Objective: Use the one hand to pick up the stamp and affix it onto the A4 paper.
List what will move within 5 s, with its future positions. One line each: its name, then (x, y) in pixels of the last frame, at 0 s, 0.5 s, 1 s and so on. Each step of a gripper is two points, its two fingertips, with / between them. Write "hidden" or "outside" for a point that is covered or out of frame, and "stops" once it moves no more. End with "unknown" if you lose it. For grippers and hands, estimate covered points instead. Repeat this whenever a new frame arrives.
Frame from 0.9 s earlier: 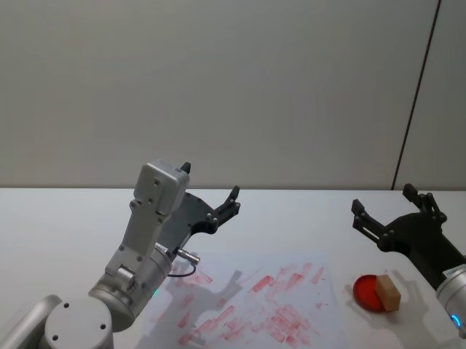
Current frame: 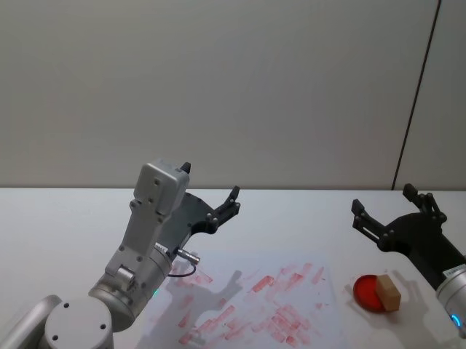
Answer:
wooden block stamp: (387, 293) (387, 293) (387, 293) (387, 293) (387, 293) (387, 293) (387, 293) (387, 293) (386, 293) (378, 283) (359, 259)
robot's right gripper: (358, 205)/(406, 189) (358, 205)/(406, 189) (359, 211)/(407, 195) (369, 250)/(419, 234) (375, 270)/(424, 255) (364, 286)/(411, 273) (359, 292)/(405, 280) (361, 293)/(402, 283) (370, 291)/(392, 286) (375, 286)/(386, 283) (349, 255)/(360, 252)

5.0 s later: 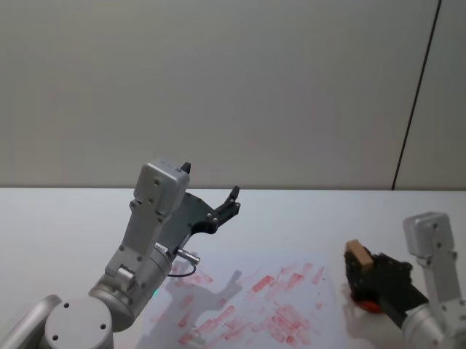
wooden block stamp: (359, 259) (310, 259) (280, 291) (271, 300) (261, 292) (280, 257) (318, 257) (342, 267) (367, 277) (372, 281) (369, 281)
white paper with red marks: (243, 302) (243, 302) (243, 302) (236, 304) (225, 297) stops
robot's right gripper: (349, 255)/(360, 252) (299, 253)/(308, 248) (272, 291)/(280, 285) (263, 306)/(271, 300) (252, 291)/(261, 286) (270, 255)/(279, 250) (324, 253)/(333, 248) (352, 259)/(361, 254) (362, 278)/(371, 273) (364, 282)/(373, 277) (353, 284)/(378, 272)

